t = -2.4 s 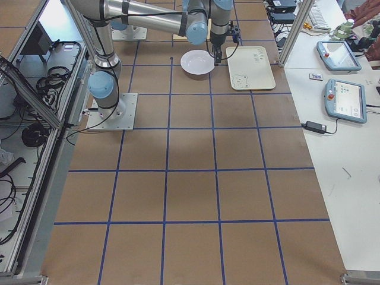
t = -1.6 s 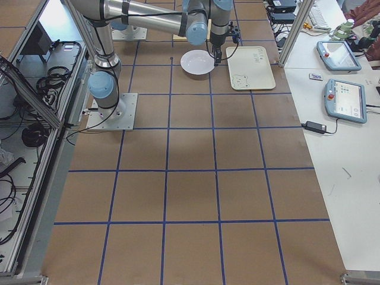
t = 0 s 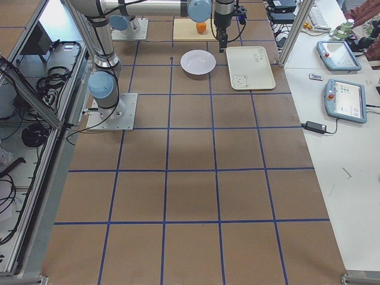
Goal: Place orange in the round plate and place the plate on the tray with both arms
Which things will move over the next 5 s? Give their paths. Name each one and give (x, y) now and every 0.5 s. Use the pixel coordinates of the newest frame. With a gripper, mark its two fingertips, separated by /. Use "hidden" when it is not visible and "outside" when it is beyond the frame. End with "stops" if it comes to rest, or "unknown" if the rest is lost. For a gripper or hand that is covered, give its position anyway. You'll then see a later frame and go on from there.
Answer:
orange: (201, 27) (201, 27) (201, 27) (201, 27) (201, 27) (203, 28) (202, 32) (195, 45) (195, 55) (198, 60) (198, 61)
left gripper: outside outside outside outside (201, 30)/(201, 25) (203, 30)/(203, 25) (203, 34)/(201, 30) (196, 48)/(195, 43) (197, 57)/(195, 52) (200, 61)/(198, 55) (206, 37)/(204, 32)
right gripper: (221, 53)/(220, 48) (221, 53)/(220, 48) (221, 54)/(220, 48) (221, 54)/(220, 48) (221, 54)/(220, 49) (221, 54)/(220, 49) (221, 54)/(220, 49) (220, 55)/(219, 49) (219, 58)/(218, 53) (218, 64)/(217, 59) (213, 73)/(212, 67)

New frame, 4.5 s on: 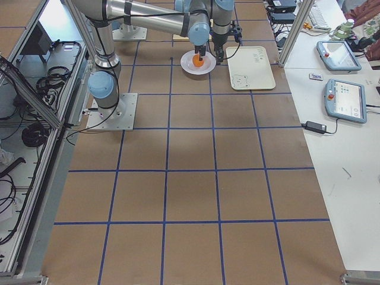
white round plate: (198, 62) (198, 62) (198, 62) (198, 62) (198, 62) (198, 62) (199, 60) (209, 56) (221, 52) (245, 52) (251, 57)
left gripper: (201, 61)/(198, 55) (206, 36)/(204, 31) (210, 19)/(208, 14) outside outside outside outside outside outside outside outside
right gripper: (218, 65)/(217, 59) (213, 73)/(212, 68) (206, 80)/(206, 74) (199, 81)/(199, 75) (196, 81)/(196, 75) (195, 80)/(195, 74) (195, 75)/(195, 72) (205, 71)/(205, 68) (217, 68)/(217, 65) (239, 68)/(240, 65) (244, 73)/(245, 70)

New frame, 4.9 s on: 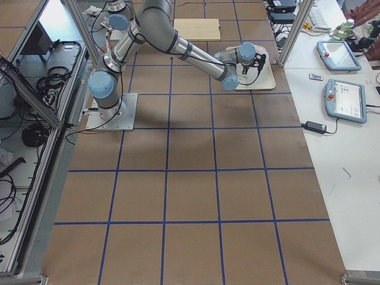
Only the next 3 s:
right gripper: (245, 72)/(245, 69) (244, 77)/(244, 73) (246, 76)/(246, 72) (249, 76)/(249, 71) (239, 63)/(238, 57) (229, 53)/(228, 47) (224, 51)/(223, 46)

